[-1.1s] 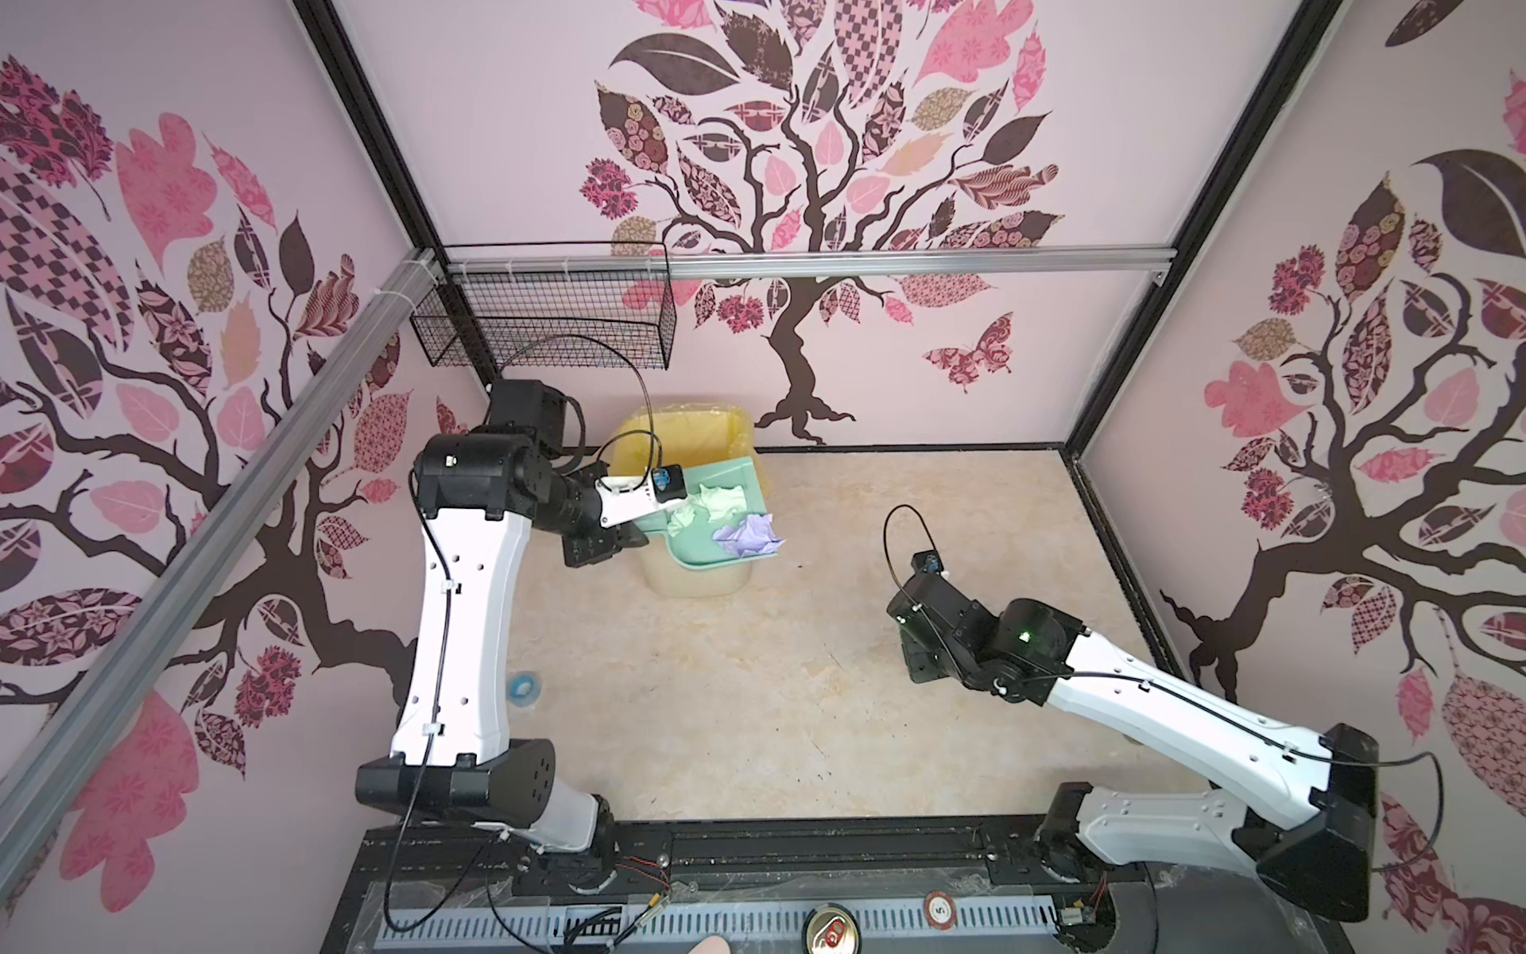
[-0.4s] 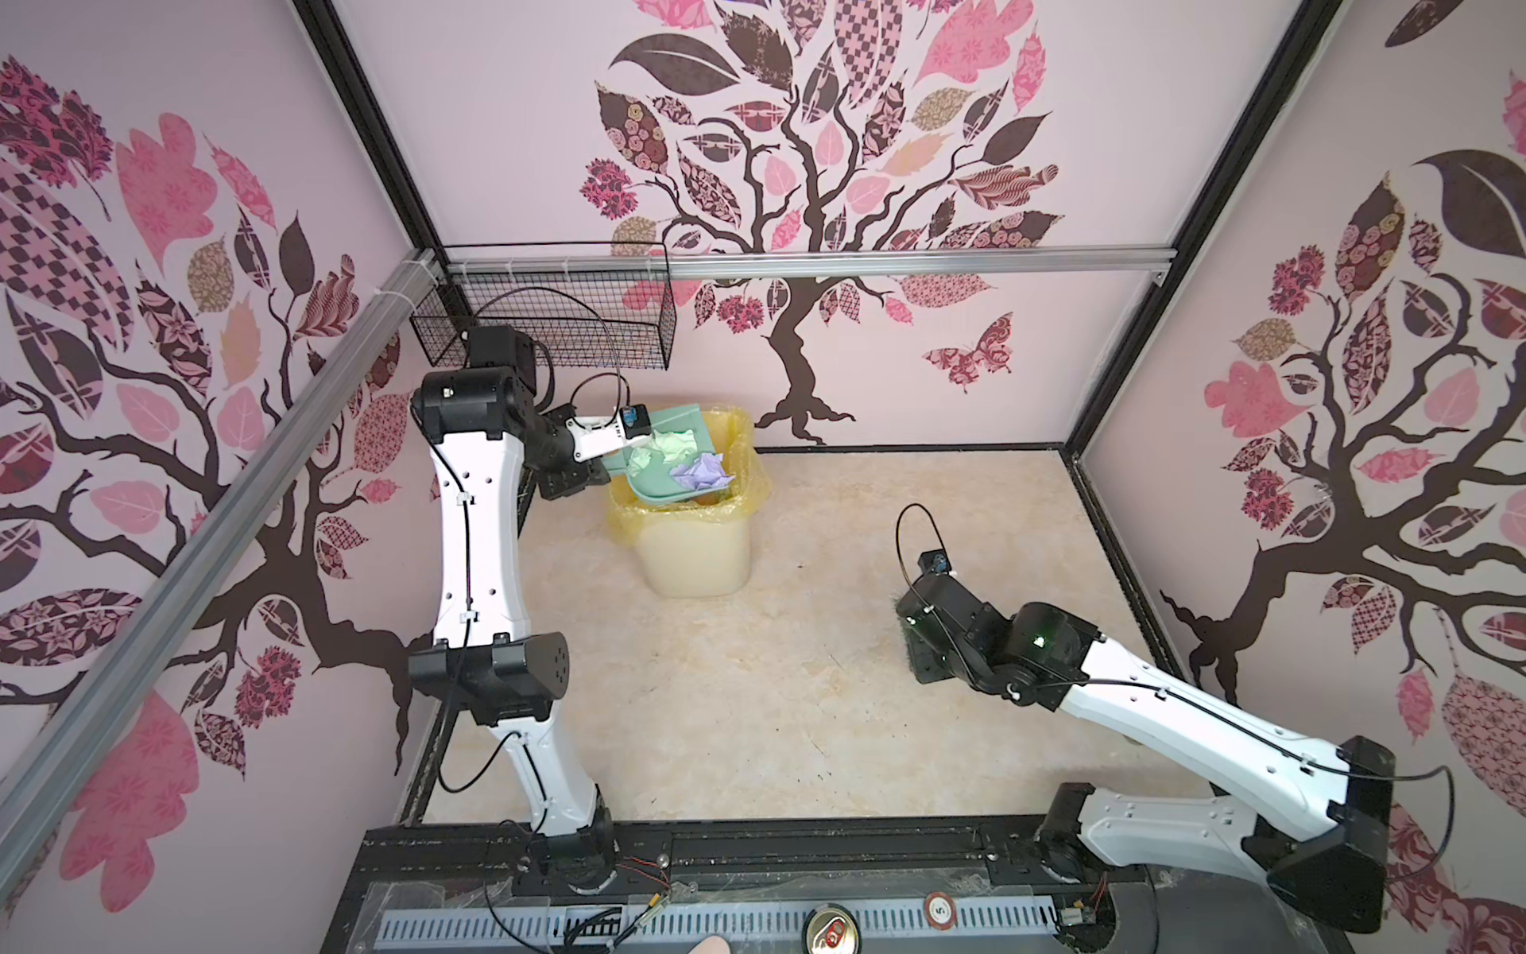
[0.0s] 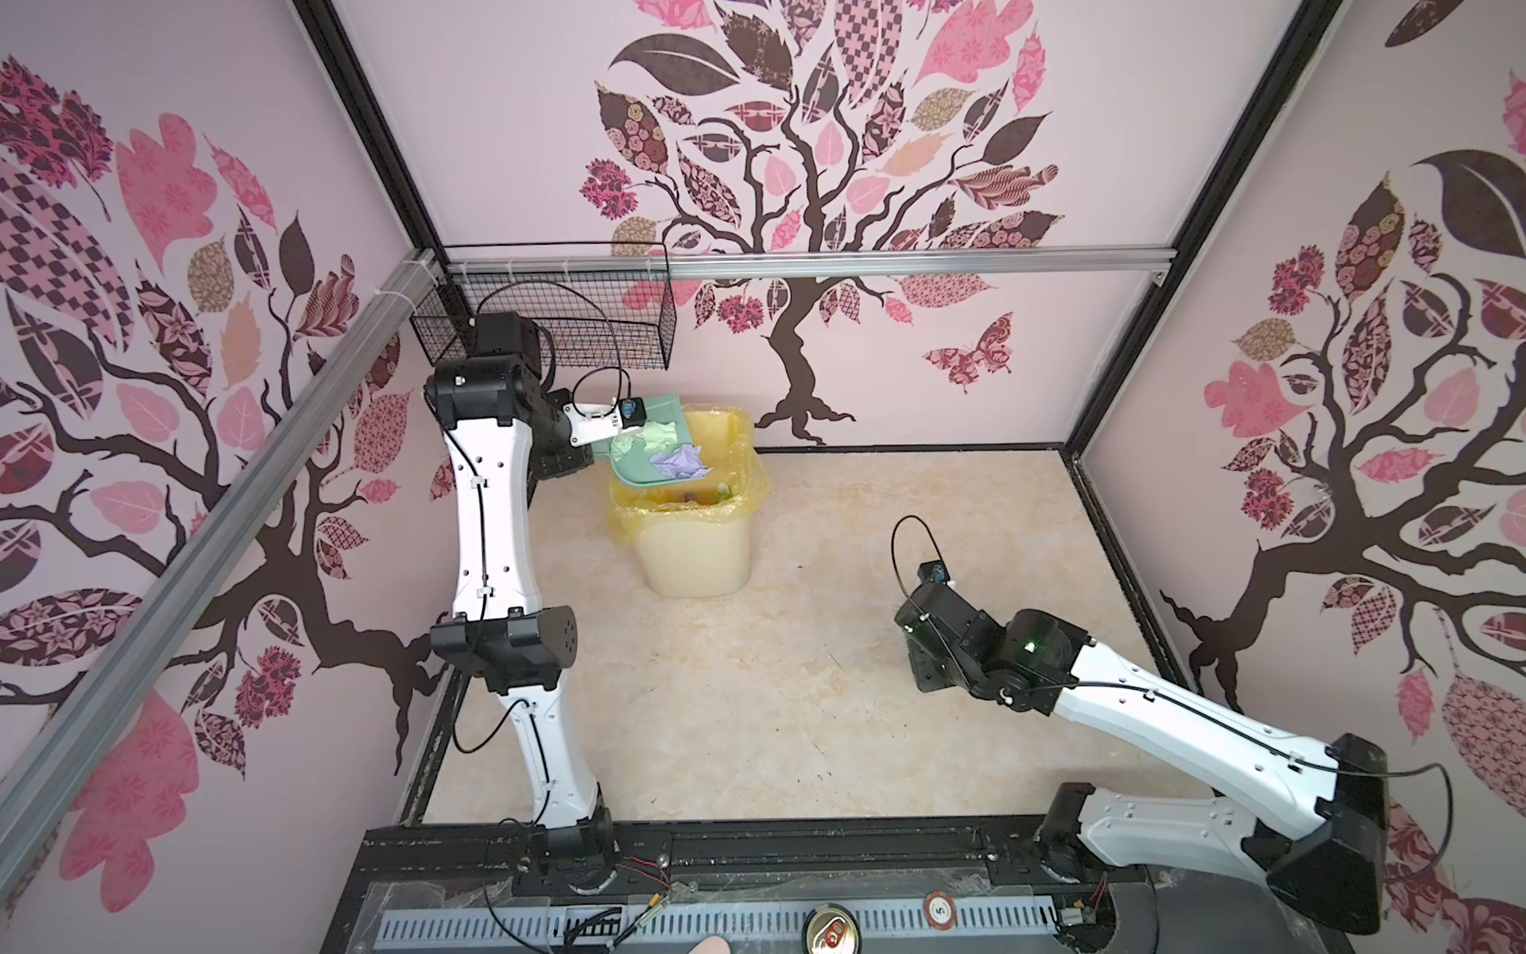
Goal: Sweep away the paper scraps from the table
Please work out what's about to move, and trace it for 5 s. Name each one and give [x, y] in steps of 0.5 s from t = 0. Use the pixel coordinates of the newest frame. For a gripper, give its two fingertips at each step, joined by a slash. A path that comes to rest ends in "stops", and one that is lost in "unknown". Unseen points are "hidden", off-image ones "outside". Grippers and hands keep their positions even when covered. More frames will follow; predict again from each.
mint green dustpan: [646, 444] [646, 441] [649, 401] [637, 286] [711, 559] [753, 664] stops
mint green hand brush: hidden hidden hidden hidden hidden [916, 587] [908, 599] [901, 613] [894, 625] stops
light green paper scrap: [658, 436] [663, 441] [696, 460] [713, 496] stops
robot's left gripper: [575, 443]/[579, 459] [576, 429]/[578, 445] [587, 386]/[584, 402] [555, 291]/[560, 311] [639, 576]/[644, 594] [694, 680]/[697, 696] [706, 684]/[710, 698] [710, 674]/[714, 688] [702, 667]/[712, 711] [680, 608]/[706, 655] [612, 574]/[656, 584]
robot's right gripper: [927, 644]/[932, 643] [924, 640]/[930, 638] [924, 647]/[930, 645] [930, 647]/[935, 646] [934, 592]/[939, 590] [916, 594]/[918, 591] [898, 613]/[900, 607] [887, 656]/[892, 635] [888, 698]/[899, 655] [906, 597]/[956, 561] [1009, 584]/[1065, 590]

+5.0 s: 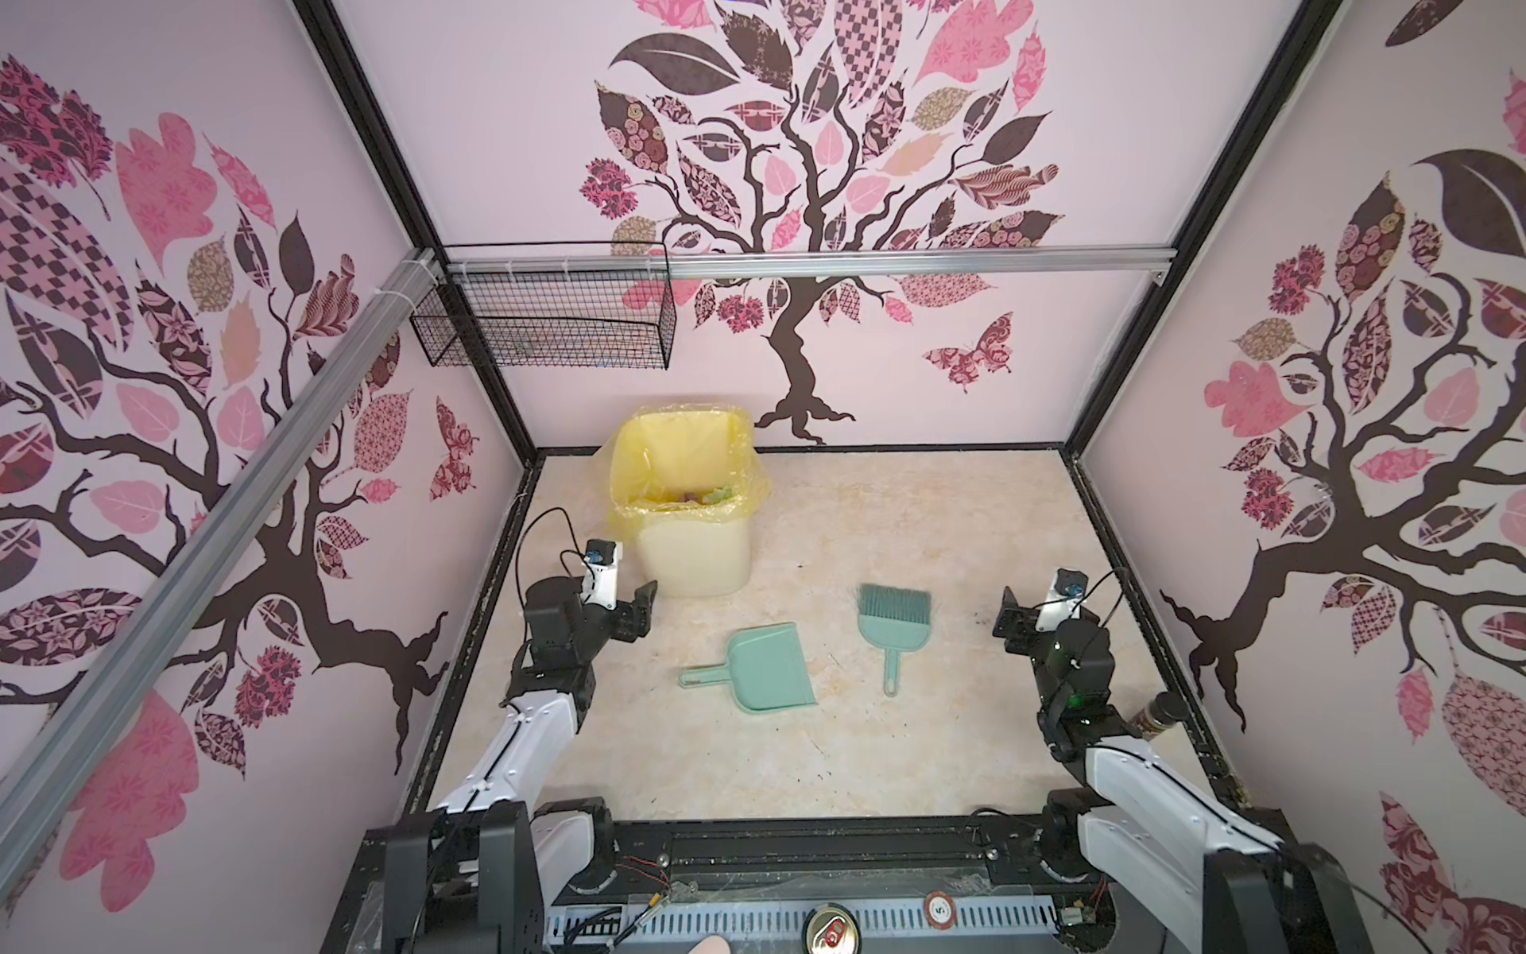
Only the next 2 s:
robot's right gripper: [1007, 589]/[1063, 596] [993, 593]/[1051, 602] [989, 561]/[1047, 571] stops

